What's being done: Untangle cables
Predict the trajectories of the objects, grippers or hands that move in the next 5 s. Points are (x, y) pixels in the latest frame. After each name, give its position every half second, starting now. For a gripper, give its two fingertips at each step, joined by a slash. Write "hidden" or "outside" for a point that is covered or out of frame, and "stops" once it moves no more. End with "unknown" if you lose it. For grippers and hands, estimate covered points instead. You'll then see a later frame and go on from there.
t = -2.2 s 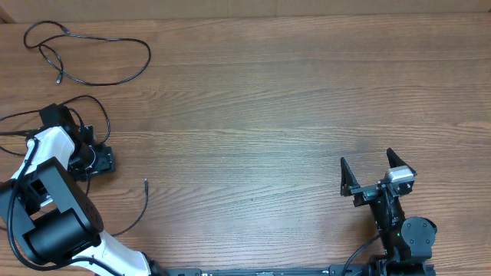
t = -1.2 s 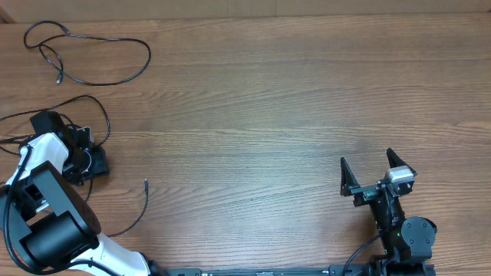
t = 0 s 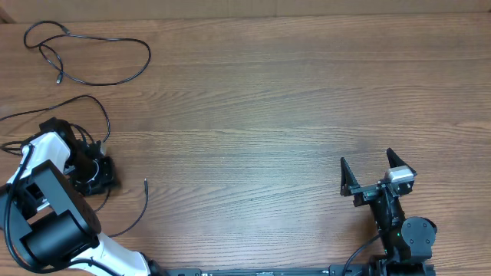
robot's left gripper: (105, 192)/(120, 187) (84, 160)/(116, 146) (150, 111)/(185, 117) (174, 115)/(215, 132) (144, 158)/(192, 181) (137, 187)/(185, 210) (137, 199)/(184, 221) (139, 187)/(186, 211) (164, 172)/(204, 197) (169, 158)/(208, 183) (161, 156)/(201, 173)

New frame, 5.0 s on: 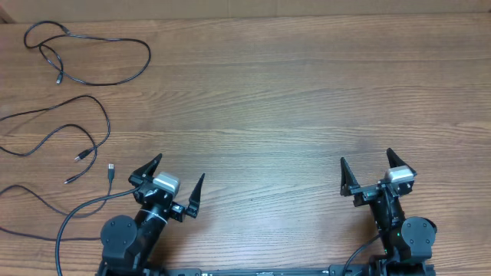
robot's left gripper: (161, 156)/(201, 173) (156, 158)/(196, 169) (149, 159)/(189, 166) (139, 161)/(180, 163) (132, 162)/(173, 162) stops

